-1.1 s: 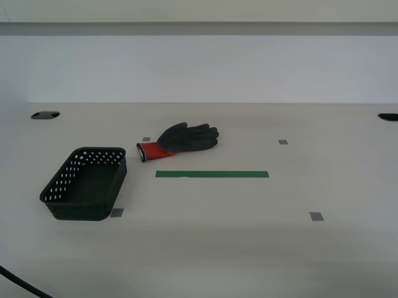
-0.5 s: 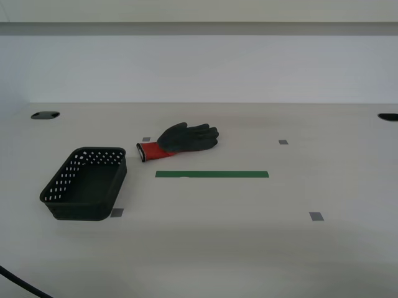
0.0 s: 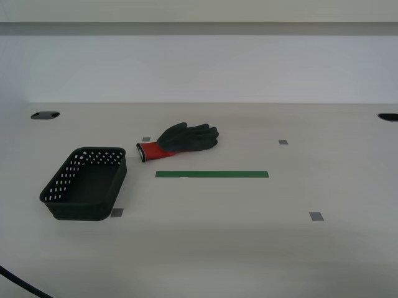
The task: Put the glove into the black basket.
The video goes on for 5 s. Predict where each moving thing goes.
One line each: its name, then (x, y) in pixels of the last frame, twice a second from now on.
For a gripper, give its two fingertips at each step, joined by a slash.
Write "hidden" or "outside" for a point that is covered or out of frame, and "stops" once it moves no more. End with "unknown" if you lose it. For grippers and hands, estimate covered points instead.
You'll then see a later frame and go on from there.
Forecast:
black and red work glove: (179, 142) (179, 142) (179, 142) (179, 142) (179, 142) (179, 142) (180, 142) (178, 145) (180, 141) (185, 104) (169, 79)
robot's left gripper: outside outside (121, 4)/(121, 4) (169, 78)/(169, 78) (185, 125)/(187, 125) (167, 134)/(185, 137) (173, 138)/(190, 141) (179, 147)/(180, 147) (174, 143)/(174, 143) (176, 92)/(176, 92) (165, 65)/(165, 65)

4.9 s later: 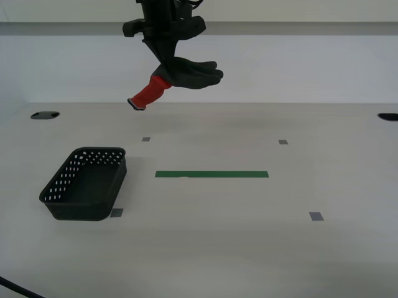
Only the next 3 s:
black and red work glove: (178, 79) (129, 76) (85, 124) (74, 190) stops
robot's left gripper: (169, 70)/(169, 70) (130, 61)/(130, 61) (76, 124)/(76, 124) (66, 133)/(78, 132) (72, 133)/(72, 133) (74, 131)/(74, 131) (74, 130)/(75, 130)

